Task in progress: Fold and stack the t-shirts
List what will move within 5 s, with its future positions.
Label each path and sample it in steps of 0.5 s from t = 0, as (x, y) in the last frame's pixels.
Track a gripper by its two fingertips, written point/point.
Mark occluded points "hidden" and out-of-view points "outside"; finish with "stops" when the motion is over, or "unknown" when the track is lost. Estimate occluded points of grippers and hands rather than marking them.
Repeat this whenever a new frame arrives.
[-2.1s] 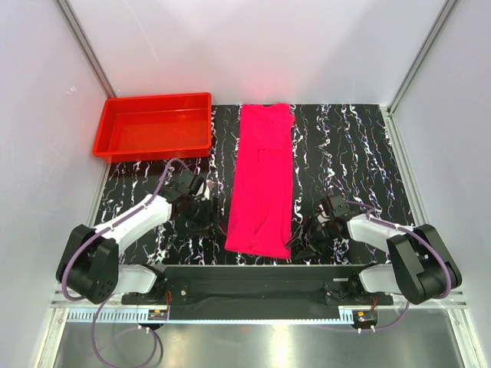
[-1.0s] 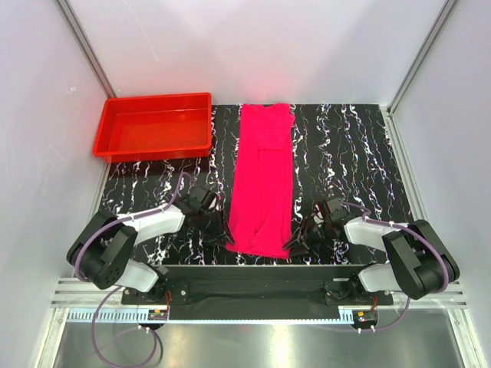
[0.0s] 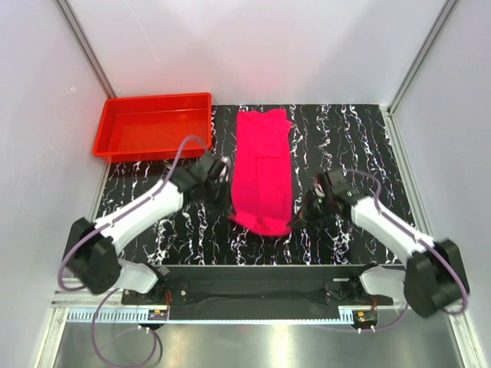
pink t-shirt: (262, 173) (262, 162) (262, 159) stops
robot's left gripper: (234, 215)/(234, 215) (238, 177)/(238, 177) (236, 167)/(236, 167) (237, 161)/(242, 159) (217, 149)/(230, 145) (217, 197)/(233, 192) (225, 203)/(239, 195) (228, 203)/(242, 195) (214, 207)/(232, 205) (195, 190)/(217, 192) (194, 178)/(212, 180)
robot's right gripper: (288, 226)/(288, 226) (290, 172)/(290, 172) (285, 165)/(285, 165) (288, 162)/(288, 162) (288, 143)/(297, 151) (288, 181)/(302, 192) (285, 196)/(297, 210) (287, 193)/(299, 204) (293, 195)/(312, 202) (286, 201)/(305, 185) (295, 222)/(302, 203)

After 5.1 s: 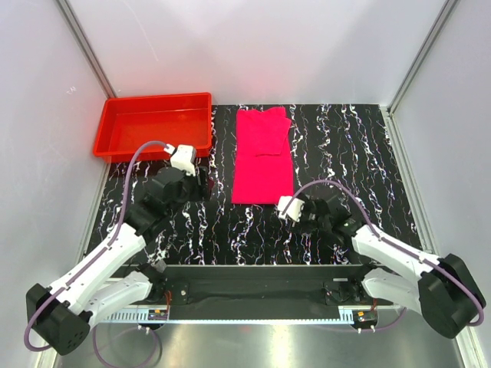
robot's left gripper: (194, 179)/(212, 182) (197, 184)/(212, 186) (200, 191)/(220, 199) (207, 200)/(223, 216) (222, 206)/(238, 219) (220, 198)/(237, 198) (221, 213)/(230, 199) (222, 213)/(231, 197) (225, 211)/(233, 196) (225, 214)/(234, 199) (229, 207)/(238, 195)
robot's right gripper: (294, 223)/(300, 204) (287, 212)/(289, 196) (287, 207)/(287, 205) (284, 210)/(284, 210) (284, 213)/(284, 210) (286, 196)/(300, 186) (280, 203)/(294, 212) (285, 208)/(292, 222) (285, 199)/(289, 210) (287, 201)/(288, 205) (287, 203)/(287, 203)

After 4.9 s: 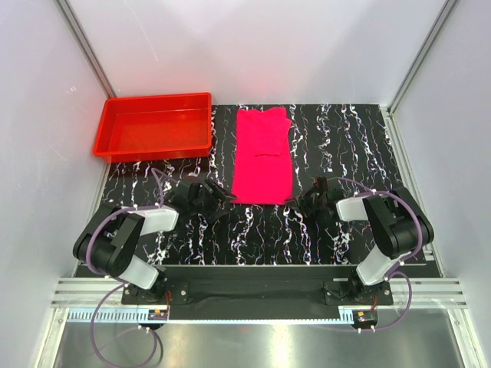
pink t-shirt: (263, 157) (264, 158) (263, 160) (263, 162) (263, 174) (265, 191) (265, 197) (264, 188) (264, 185) (264, 179) (262, 171)
robot's left gripper: (226, 211)/(236, 197) (232, 204)/(238, 195) (236, 201)/(236, 201) (235, 206)/(235, 206) (234, 214)/(234, 214) (230, 245)/(230, 245) (234, 218)/(234, 218) (231, 182)/(231, 182) (235, 176)/(235, 176) (236, 161)/(236, 161) (238, 149)/(238, 149)
robot's right gripper: (286, 203)/(286, 203) (289, 205)/(289, 205) (288, 201)/(292, 208) (288, 201)/(289, 204) (295, 218)/(295, 218) (304, 242)/(304, 242) (303, 209)/(303, 209) (288, 174)/(288, 174) (285, 168)/(285, 168) (284, 161)/(284, 161) (285, 153)/(285, 153)

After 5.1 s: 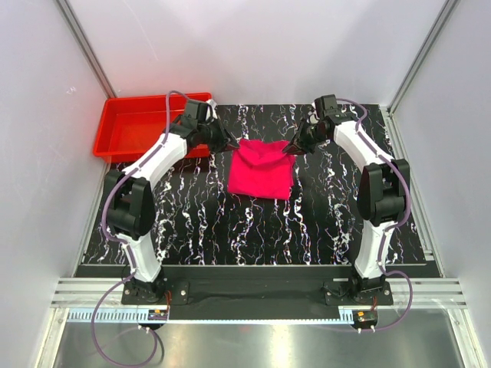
pink t-shirt: (262, 169) (263, 166) (263, 166) (262, 165) (262, 165) (265, 189) (267, 217) (267, 217) (267, 217) (268, 217) (267, 212)
robot's left gripper: (238, 146)/(238, 146) (241, 139)/(242, 139) (213, 133)/(234, 127) (220, 167)/(238, 164) (232, 181)/(238, 179) (240, 211)/(240, 211) (222, 222)/(242, 218) (219, 193)/(237, 190) (231, 194)/(243, 191) (243, 188)/(243, 188) (249, 174)/(249, 174)
robot's right gripper: (285, 152)/(285, 153) (284, 147)/(288, 151) (289, 140)/(305, 150) (290, 172)/(305, 180) (285, 187)/(289, 189) (292, 210)/(292, 210) (294, 221)/(308, 228) (290, 186)/(303, 189) (288, 188)/(298, 191) (289, 190)/(289, 190) (295, 186)/(295, 186)

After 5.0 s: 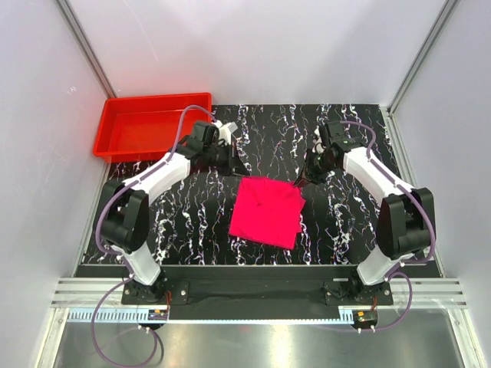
pink t-shirt: (267, 212) (269, 207) (272, 199) (278, 198) (281, 199) (284, 199) (285, 199) (284, 199) (283, 199) (283, 199) (286, 194)
robot's left gripper: (249, 174)/(249, 174) (256, 170)/(256, 170) (262, 153)/(262, 153) (255, 148)/(265, 147) (259, 166)/(267, 167) (258, 180)/(265, 179) (255, 186)/(260, 184) (253, 192)/(259, 190) (247, 189)/(257, 186) (240, 187)/(250, 185) (237, 194)/(247, 192)
robot's right gripper: (295, 186)/(295, 186) (302, 184)/(302, 184) (309, 187)/(309, 187) (318, 194)/(318, 194) (324, 192)/(331, 196) (298, 156)/(299, 157) (272, 165)/(272, 165) (285, 162)/(285, 162) (279, 151)/(288, 156) (275, 166)/(276, 166) (282, 156)/(282, 156)

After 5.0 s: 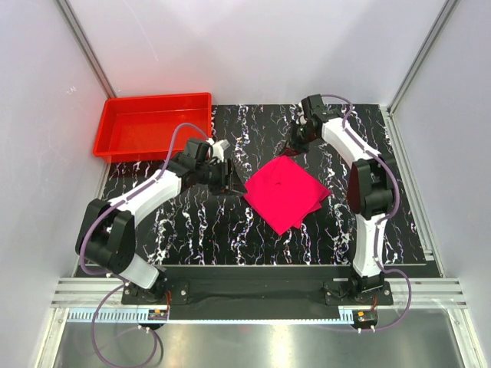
pink t-shirt: (286, 194) (289, 195) (292, 191) (291, 190) (291, 190) (289, 189) (282, 182) (289, 173) (306, 162) (347, 154) (358, 141)
robot's left gripper: (237, 194)/(247, 192) (245, 188)/(253, 186) (252, 186)/(258, 183) (248, 171)/(257, 169) (235, 194)/(245, 194) (221, 215)/(231, 216) (216, 217)/(228, 219) (210, 217)/(222, 220) (205, 222)/(217, 225) (203, 229)/(215, 231) (204, 228)/(217, 229)
robot's right gripper: (281, 156)/(281, 156) (292, 170)/(292, 170) (295, 155)/(298, 156) (301, 149)/(314, 152) (289, 201)/(308, 217) (286, 194)/(296, 214) (290, 191)/(293, 208) (301, 190)/(301, 190) (325, 170)/(325, 170) (376, 150)/(376, 150) (380, 130)/(380, 130)

